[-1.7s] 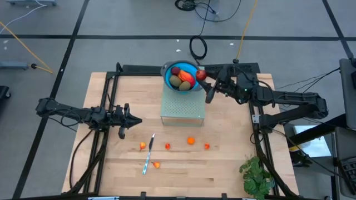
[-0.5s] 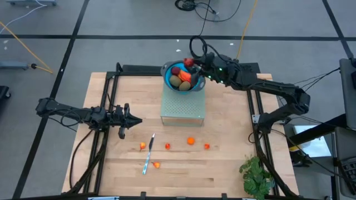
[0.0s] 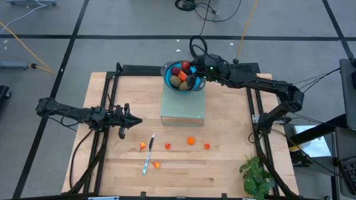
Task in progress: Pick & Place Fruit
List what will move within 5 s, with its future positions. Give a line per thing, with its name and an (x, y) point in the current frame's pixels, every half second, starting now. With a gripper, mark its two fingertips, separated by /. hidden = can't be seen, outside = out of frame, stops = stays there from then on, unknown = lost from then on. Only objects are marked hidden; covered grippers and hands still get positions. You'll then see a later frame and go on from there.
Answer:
dark red plum: (186, 66) (187, 71) (183, 76) stops
robot's right gripper: (182, 69)/(187, 64) (184, 73)/(189, 68) (181, 80)/(185, 75) (181, 80)/(186, 74) (184, 78)/(188, 71) (191, 81)/(193, 77) (201, 82)/(201, 81) (211, 90)/(211, 90) (213, 106)/(213, 106) (213, 124)/(213, 124) (215, 132)/(215, 132)

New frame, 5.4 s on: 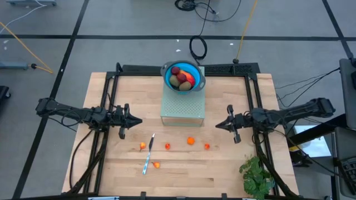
robot's left gripper: (142, 121)/(142, 122) (142, 121)/(142, 122) (143, 118)/(142, 119) (148, 122)/(148, 122) (154, 132)/(154, 132) (147, 143)/(147, 143) (140, 143)/(140, 143) (141, 140)/(142, 141) (140, 136)/(145, 139) (139, 137)/(146, 142) (137, 142)/(144, 147)
robot's right gripper: (215, 126)/(215, 126) (219, 124)/(219, 124) stops

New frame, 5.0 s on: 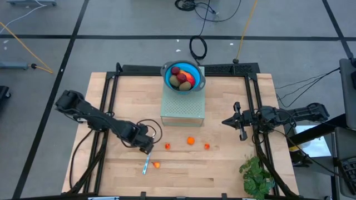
robot's left gripper: (137, 142)/(144, 147) (137, 142)/(144, 148) (140, 144)/(146, 150) (139, 143)/(145, 149) (138, 143)/(145, 149) (138, 143)/(144, 148) (140, 144)/(142, 147) (135, 144)/(137, 147) (134, 146)/(137, 148) (135, 147)/(138, 148) (162, 145)/(162, 149)

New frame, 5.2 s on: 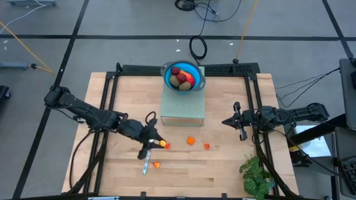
small yellow-orange pear: (162, 143) (168, 134) (168, 121) (167, 104) (166, 81) (174, 71) (185, 64) (190, 64) (186, 65) (187, 67) (187, 68)
robot's left gripper: (166, 143)/(165, 147) (172, 131)/(172, 136) (173, 125)/(173, 130) (170, 95)/(171, 100) (169, 78)/(171, 81) (175, 68)/(178, 71) (187, 59)/(190, 62) (189, 63)/(192, 65) (186, 64)/(189, 67) stops

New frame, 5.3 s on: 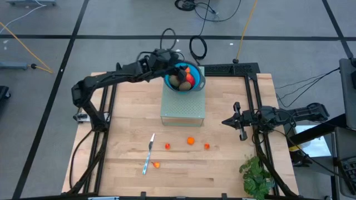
robot's left gripper: (181, 61)/(187, 66) (179, 78)/(182, 83) (176, 111)/(177, 114) (174, 132)/(174, 133) (175, 147)/(175, 147) (168, 151)/(168, 152) (164, 143)/(165, 144) (161, 138)/(166, 148) (164, 143)/(168, 157) (163, 141)/(168, 153) (166, 138)/(171, 149)

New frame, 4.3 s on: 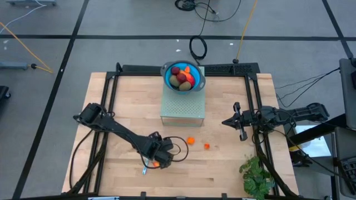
small red-orange fruit: hidden hidden hidden hidden hidden hidden (163, 128) (164, 125) (164, 121) (165, 105) (170, 84)
robot's left gripper: (164, 143)/(169, 155) (165, 139)/(170, 151) (167, 138)/(172, 150) (166, 140)/(170, 150) (167, 144)/(169, 148) (167, 138)/(168, 142) (167, 125)/(168, 128) (168, 125)/(169, 127) (168, 119)/(168, 125) (169, 101)/(169, 106) (172, 77)/(174, 83)

